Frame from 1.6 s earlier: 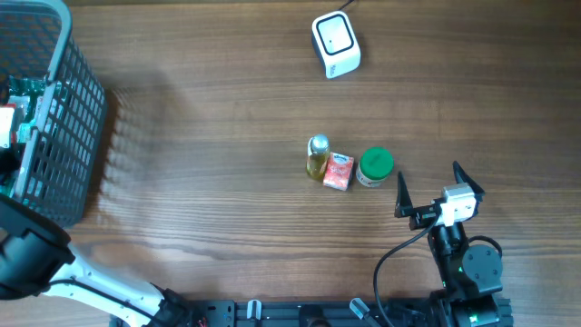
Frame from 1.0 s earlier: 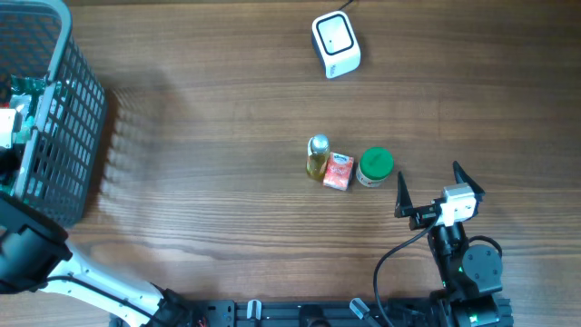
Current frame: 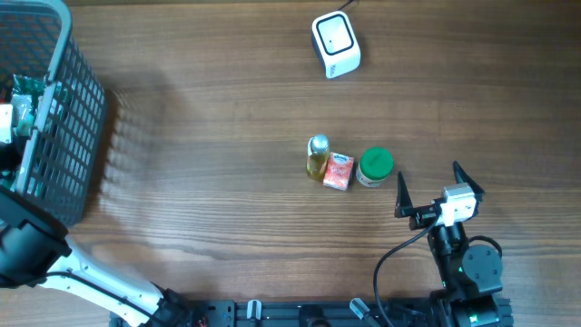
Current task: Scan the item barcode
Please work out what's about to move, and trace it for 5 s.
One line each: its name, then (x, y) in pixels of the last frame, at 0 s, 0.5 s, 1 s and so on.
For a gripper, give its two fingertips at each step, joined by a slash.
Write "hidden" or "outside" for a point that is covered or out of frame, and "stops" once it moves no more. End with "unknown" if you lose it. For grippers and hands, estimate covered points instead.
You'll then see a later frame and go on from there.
green plastic packet: (16, 134) (15, 129) (13, 125) (16, 106) (57, 94) (215, 112) (234, 151) (238, 159) stops
robot's left gripper: (18, 150)/(37, 149) (4, 129)/(12, 128) (8, 129)/(13, 128) outside (36, 37)/(41, 36) (224, 126)/(226, 126) (225, 160)/(257, 162) (220, 161)/(259, 163) (175, 150)/(221, 141) (119, 161)/(161, 138) (119, 161)/(161, 138)

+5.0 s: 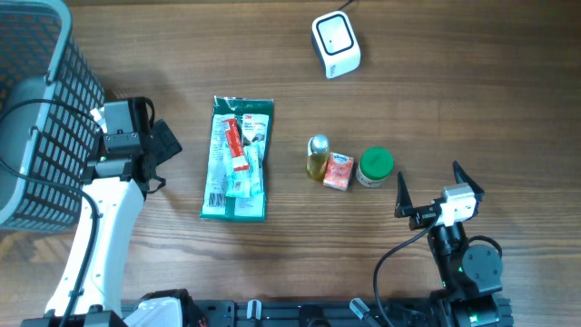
robot's right gripper: (401, 173)/(452, 163) (401, 173)/(452, 163) (409, 172)/(453, 170) (392, 129)/(437, 139) (366, 145)/(406, 167) (358, 161)/(397, 177) (365, 166)/(394, 170) (357, 165)/(400, 171) (368, 164)/(398, 176) (366, 163)/(410, 164) (375, 162)/(402, 169)

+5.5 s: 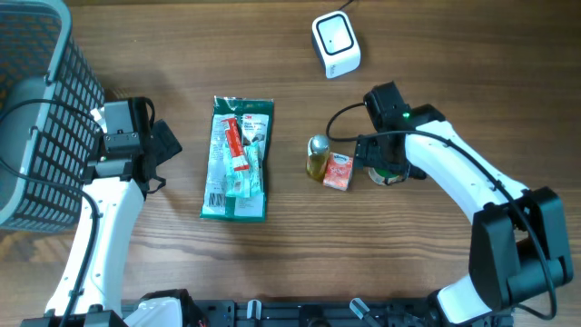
jar with green lid: (385, 166) (385, 166) (385, 166) (377, 172) (364, 181) (355, 186) (391, 180) (416, 86) (365, 40) (332, 11) (333, 11)
robot's right gripper: (365, 162)/(408, 169) (365, 165)/(403, 174) (364, 163)/(403, 174) (371, 169)/(398, 177) (355, 169)/(379, 186) (341, 174)/(359, 195) (378, 171)/(406, 184) (400, 89)/(435, 93) (335, 25)/(365, 17) (324, 4)/outside (323, 12)/(351, 6)

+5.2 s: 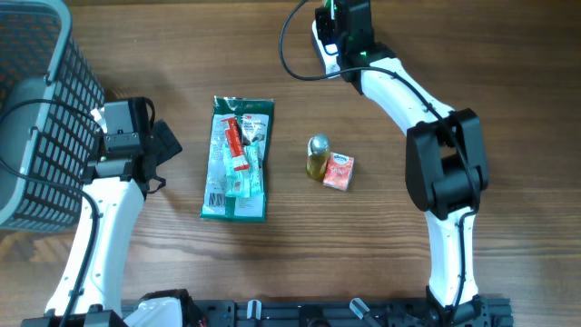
jar with green lid: (333, 11) hidden (505, 136) (497, 143) (490, 153) (488, 159) stops
robot's right gripper: (324, 9)/(352, 3) (438, 20)/(475, 26) (499, 111)/(524, 129) (485, 134)/(508, 154) (474, 148)/(496, 168) (478, 132)/(513, 162) (396, 102)/(432, 113) (285, 135)/(329, 127) (289, 151)/(333, 144) (306, 149)/(340, 149) (302, 146)/(339, 146)

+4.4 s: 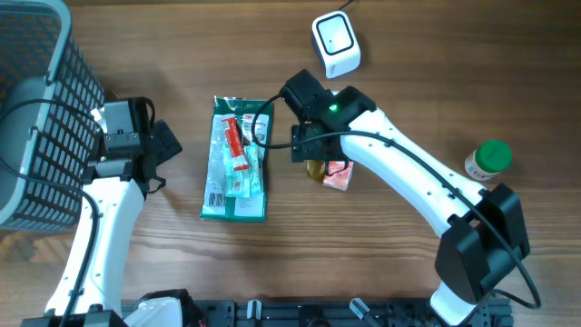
yellow bottle with silver cap: (318, 157) (318, 157) (317, 157) (315, 156) (295, 150) (283, 157) (303, 153) (334, 113) (340, 56) (336, 22) (339, 26)
robot's right gripper: (304, 150)/(342, 149) (304, 148)/(339, 147) (304, 149)/(337, 149) (308, 147)/(324, 147) (310, 128)/(322, 127) (300, 141)/(303, 138) (310, 138)/(320, 136) (349, 91)/(367, 89) (330, 41)/(346, 33) (315, 14)/(324, 4) (319, 30)/(326, 20)

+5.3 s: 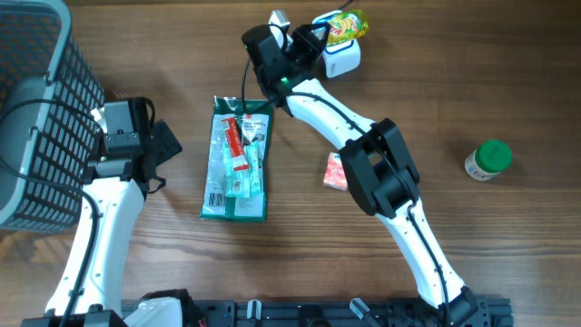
yellow bottle with silver cap: (341, 28) (336, 8) hidden (450, 119) (453, 122) (456, 127) (459, 131) stops
robot's right gripper: (320, 35)/(326, 25) (325, 8)/outside (381, 12)/(396, 0) (445, 98)/(463, 99) (450, 112)/(470, 115) (443, 105)/(482, 111) (363, 92)/(400, 92) (334, 171)/(363, 175) (345, 166)/(357, 169) (343, 172)/(351, 175) (341, 167)/(353, 171)

